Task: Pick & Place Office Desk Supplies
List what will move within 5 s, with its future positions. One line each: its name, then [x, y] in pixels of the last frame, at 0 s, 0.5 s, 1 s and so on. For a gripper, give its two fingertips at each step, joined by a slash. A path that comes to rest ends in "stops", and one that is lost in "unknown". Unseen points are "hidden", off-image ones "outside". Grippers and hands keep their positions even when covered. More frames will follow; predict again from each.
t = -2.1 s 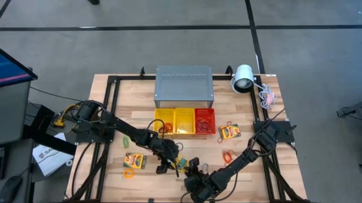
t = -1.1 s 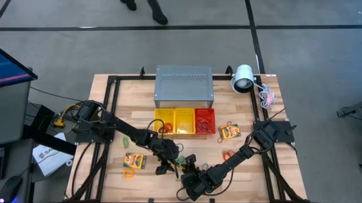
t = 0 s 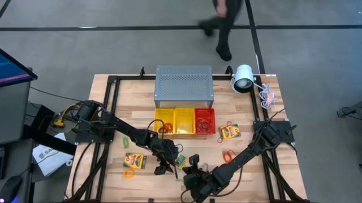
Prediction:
robot's left gripper: [174, 167]/[172, 173] [171, 162]/[169, 168] [174, 152]/[171, 161] [181, 149]/[176, 161] [186, 150]/[181, 161] [187, 140]/[182, 154] [186, 142]/[181, 157] [183, 146]/[177, 160] [180, 150]/[174, 163] [177, 157]/[169, 169] [177, 157]/[168, 169]
robot's right gripper: [183, 167]/[183, 167] [181, 170]/[181, 169] [183, 173]/[183, 173] [195, 166]/[195, 166] [197, 163]/[197, 163] [198, 160]/[198, 160] stops

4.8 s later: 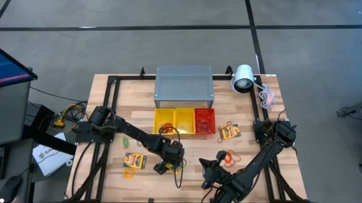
robot's left gripper: [176, 158]/[168, 170] [177, 156]/[168, 168] [176, 157]/[169, 167] [176, 157]/[169, 167] [180, 153]/[174, 163] [182, 155]/[176, 167] [181, 158]/[175, 169] [180, 158]/[174, 169] [180, 158]/[174, 169] [180, 158]/[174, 170] [184, 157]/[178, 170]
robot's right gripper: [199, 158]/[200, 158] [200, 158]/[200, 158] [200, 158]/[200, 158] [200, 158]/[200, 158] [200, 157]/[200, 157] [197, 158]/[197, 158] [192, 163]/[193, 156] [187, 163]/[188, 157] [185, 161]/[185, 161] stops

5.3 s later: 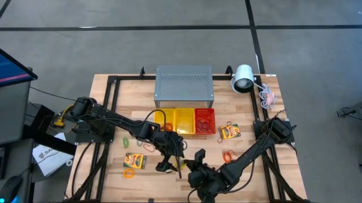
yellow and green crayon box: [179, 165] [180, 164] [185, 152] [186, 129] [187, 126] stops
robot's left gripper: [184, 158]/[178, 171] [181, 152]/[175, 167] [172, 141]/[167, 156] [162, 140]/[157, 153] [161, 145]/[154, 158] stops
robot's right gripper: [184, 161]/[184, 161] [187, 159]/[187, 159] [193, 147]/[193, 147] [192, 121]/[192, 121] [191, 112]/[191, 112] [192, 113]/[192, 113] [190, 119]/[190, 119] [191, 124]/[191, 124] [189, 128]/[189, 126] [189, 129]/[188, 123] [190, 135]/[188, 126]

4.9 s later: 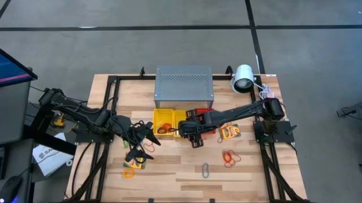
blue rubber band: [205, 170] [205, 170] [205, 170] [205, 170] hidden hidden hidden hidden [205, 170] [205, 170] [199, 163]
robot's right gripper: [190, 133]/[188, 125] [184, 139]/[182, 131] [198, 144]/[196, 135] [209, 152]/[208, 143] [214, 170]/[215, 161] [206, 182]/[205, 172] [205, 185]/[205, 175] [204, 182]/[204, 175] [204, 176]/[204, 174] [205, 172]/[205, 172] [199, 165]/[199, 165]

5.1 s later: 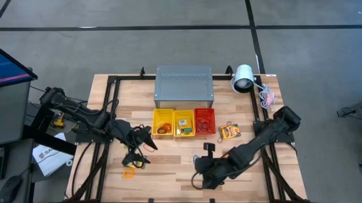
blue rubber band: [197, 161] [187, 155] [177, 155] [171, 157] [168, 156] [166, 157] [166, 156] [166, 156] [166, 156] [166, 154] [170, 150]
robot's left gripper: [157, 150]/[150, 163] [158, 148]/[152, 161] [162, 146]/[154, 160] [166, 147]/[158, 162] [169, 146]/[163, 161] [170, 146]/[163, 160] [168, 148]/[164, 158] [167, 152]/[166, 154] [166, 153]/[166, 153] [166, 152]/[166, 153] [167, 146]/[167, 146]
robot's right gripper: [196, 164]/[196, 164] [187, 159]/[187, 159] [180, 160]/[180, 160] [171, 161]/[171, 161] [170, 160]/[170, 160] [169, 160]/[169, 160] [168, 159]/[168, 159] [168, 160]/[168, 160] [166, 159]/[166, 159] [167, 163]/[164, 153] [175, 158]/[174, 145]

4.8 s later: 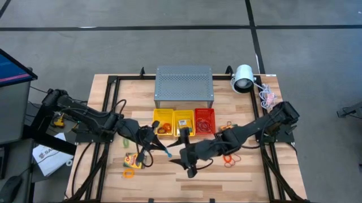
blue rubber band: [169, 154] [172, 144] [176, 135] [187, 132] [189, 132] [190, 132] [191, 131] [192, 131] [193, 128] [200, 120] hidden
robot's left gripper: [166, 149]/[166, 149] [169, 139]/[168, 139] [175, 129]/[175, 130] [189, 129]/[188, 129] [190, 129]/[190, 129] [191, 128]/[191, 128] [191, 127]/[191, 128] [191, 128]/[191, 128] [190, 123]/[187, 130] [177, 124]/[174, 133] [174, 133]/[170, 142]
robot's right gripper: [170, 160]/[167, 147] [186, 153]/[187, 141] [201, 142]/[204, 132] [204, 135]/[209, 125] [194, 138]/[200, 128] [189, 139]/[194, 129] [189, 134]/[192, 128] [191, 131]/[191, 131] [192, 130]/[192, 130] [201, 119]/[201, 119] [203, 122]/[203, 122]

